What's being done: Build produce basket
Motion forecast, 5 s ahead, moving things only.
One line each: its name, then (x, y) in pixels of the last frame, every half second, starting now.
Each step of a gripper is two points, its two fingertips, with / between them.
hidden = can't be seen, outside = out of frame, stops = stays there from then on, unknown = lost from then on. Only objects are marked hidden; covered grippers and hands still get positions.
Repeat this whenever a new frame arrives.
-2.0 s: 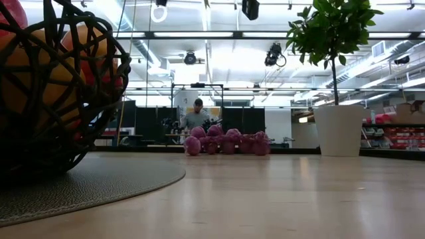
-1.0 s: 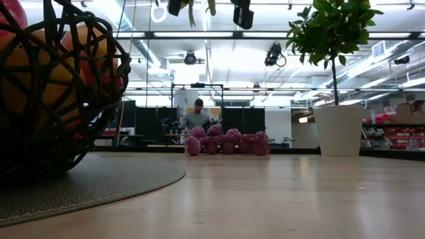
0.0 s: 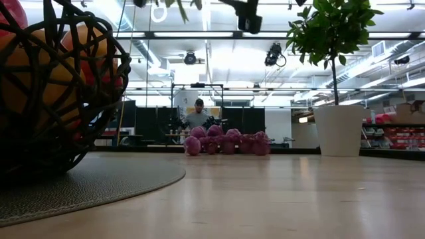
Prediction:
green celery stalk: (179, 0) (146, 7) (113, 14) (86, 19) stops
robot's left gripper: outside outside outside outside outside (166, 29)/outside (212, 79)/(230, 59) (242, 98)/(257, 79) (251, 123)/(265, 105) (250, 134)/(268, 124) (253, 136)/(271, 127)
robot's right gripper: outside outside/(225, 4) outside/(225, 9) outside/(224, 9) outside/(227, 30) (255, 53)/(265, 73) (271, 63)/(281, 78) (266, 50)/(273, 67) (258, 45)/(266, 62) (258, 42)/(266, 60) (260, 42)/(268, 61)

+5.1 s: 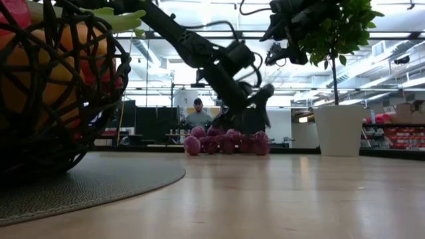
purple grape bunch: (227, 142) (227, 142) (227, 142) (227, 142) (229, 142) (235, 139) (240, 131) (196, 73) (156, 45) (106, 6) (101, 2)
robot's left gripper: (253, 137)/(271, 128) (257, 137)/(276, 127) (261, 146)/(277, 137) (264, 142)/(276, 136) (269, 141)/(275, 137) (275, 138)/(277, 136) (270, 92)/(272, 90) (215, 16)/(216, 14) outside outside outside
robot's right gripper: (260, 42)/(268, 61) (260, 39)/(268, 59) (259, 37)/(267, 57) (259, 36)/(266, 56) (259, 36)/(266, 56) (260, 37)/(266, 57) (265, 32)/(270, 52) (271, 31)/(275, 49) (274, 33)/(277, 51) (272, 39)/(278, 55) (271, 40)/(277, 56)

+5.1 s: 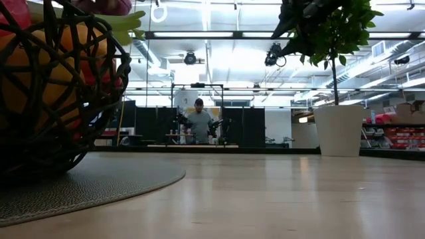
robot's right gripper: (271, 40)/(277, 56) (271, 39)/(277, 56) (271, 38)/(277, 55) (274, 38)/(280, 56) (273, 36)/(279, 54) (272, 34)/(278, 52) (271, 29)/(276, 48) (269, 24)/(275, 44) outside/(248, 17) outside/(225, 25) outside/(243, 27)

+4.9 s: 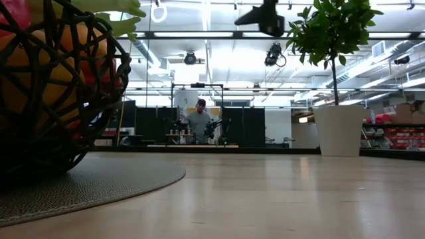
robot's left gripper: outside outside outside outside (114, 16)/(114, 16) (110, 24)/(110, 24) (108, 31)/(108, 31) (114, 69)/(113, 67) stops
robot's right gripper: outside/(234, 23) outside/(277, 22) outside (309, 22)/(309, 23) (308, 49)/(308, 50) (312, 76)/(312, 76) (309, 69)/(309, 69) (307, 49)/(307, 50) (307, 56)/(306, 56) stops

